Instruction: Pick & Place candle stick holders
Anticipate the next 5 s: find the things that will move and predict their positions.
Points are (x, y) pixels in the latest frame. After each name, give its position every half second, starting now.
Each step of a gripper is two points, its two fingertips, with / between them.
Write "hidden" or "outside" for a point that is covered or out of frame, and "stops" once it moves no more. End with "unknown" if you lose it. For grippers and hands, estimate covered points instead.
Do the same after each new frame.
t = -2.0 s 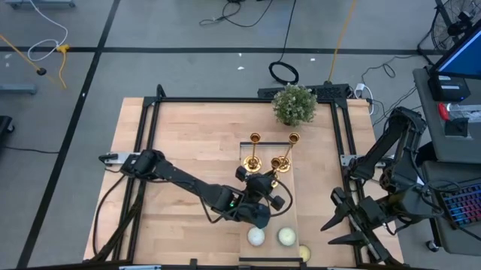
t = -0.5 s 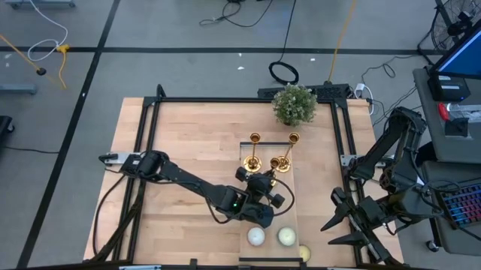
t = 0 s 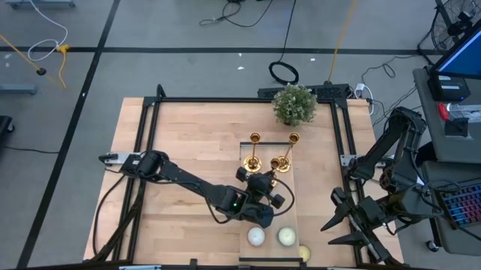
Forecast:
robot's left gripper: (273, 170)/(274, 171) (273, 172)/(274, 172) (272, 172)/(274, 174) (271, 172)/(273, 174) (270, 173)/(273, 175) (263, 174)/(269, 178) (260, 186)/(266, 191) (258, 199)/(263, 204) (256, 227)/(260, 233) (237, 263)/outside (225, 266)/outside
robot's right gripper: (329, 243)/(322, 231) (329, 242)/(322, 231) (329, 242)/(322, 231) (329, 242)/(322, 231) (329, 243)/(322, 231) (329, 242)/(322, 231) (329, 243)/(322, 231) (328, 243)/(321, 231) (327, 242)/(320, 231) (314, 258)/(309, 248) outside

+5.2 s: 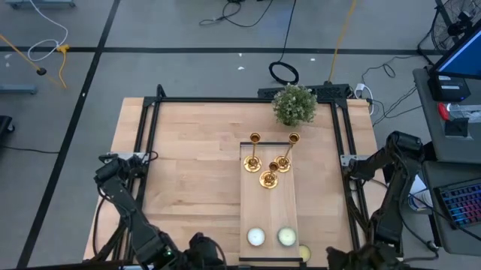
robot's right gripper: outside outside/(319, 260) (315, 266)/(313, 248) (304, 255)/(302, 238) outside/(302, 255) (305, 267)/(303, 252) (302, 260)/(301, 245) (308, 246)/(308, 233) (309, 255)/(307, 245) outside/(311, 265) (347, 267)/(331, 265)

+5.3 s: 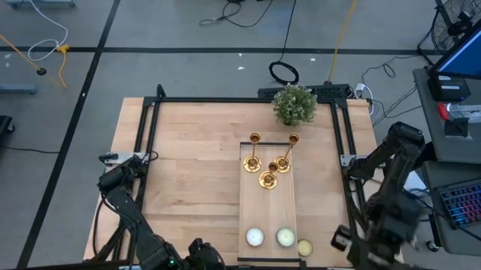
robot's right gripper: outside outside/(315, 265) (324, 268)/(318, 249) (324, 257)/(323, 240) (319, 255)/(320, 240) (314, 252)/(313, 237) (310, 258)/(308, 242) (308, 261)/(306, 243) (309, 263)/(306, 243) (307, 261)/(304, 241) (306, 255)/(302, 236)

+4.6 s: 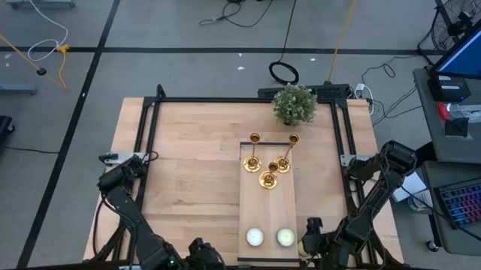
yellow candle in glass jar: (304, 248) (304, 248) (304, 248) (304, 248) (304, 248) (305, 248) (305, 249) (305, 249) (306, 246) (311, 241) (312, 232)
robot's right gripper: (307, 261)/(304, 241) (305, 255)/(303, 236) (305, 260)/(302, 241) (305, 258)/(301, 239) (304, 258)/(302, 238) (304, 257)/(301, 237) (304, 262)/(302, 243) (305, 262)/(303, 242) (305, 258)/(304, 242) (310, 253)/(310, 237) (318, 245)/(319, 228)

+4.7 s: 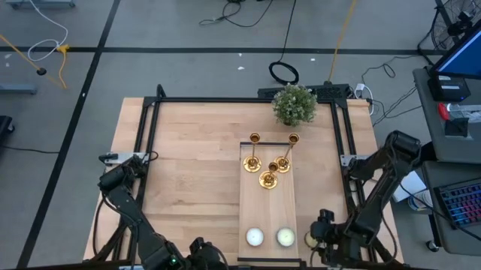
yellow candle in glass jar: (313, 239) (312, 228) (308, 215) (291, 204) (283, 210) (275, 216) stops
robot's right gripper: (312, 251)/(312, 234) (319, 241)/(320, 224) (308, 225)/(309, 210) (287, 213)/(287, 197) (278, 219)/(276, 203) (274, 226)/(272, 208) (271, 227)/(269, 209) (273, 225)/(272, 207) stops

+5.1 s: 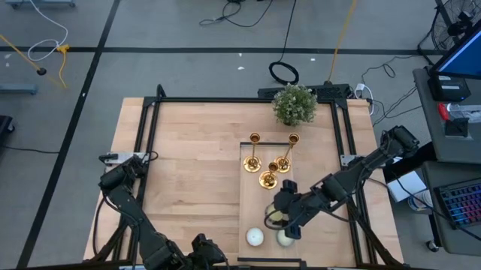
robot's right gripper: (272, 223)/(272, 206) (272, 222)/(272, 205) (271, 220)/(272, 203) (273, 223)/(273, 205) (272, 222)/(273, 204) (271, 223)/(272, 204) (269, 223)/(269, 203) (264, 222)/(264, 202) (248, 222)/(245, 201) (252, 237)/(243, 217) (264, 255)/(252, 236)

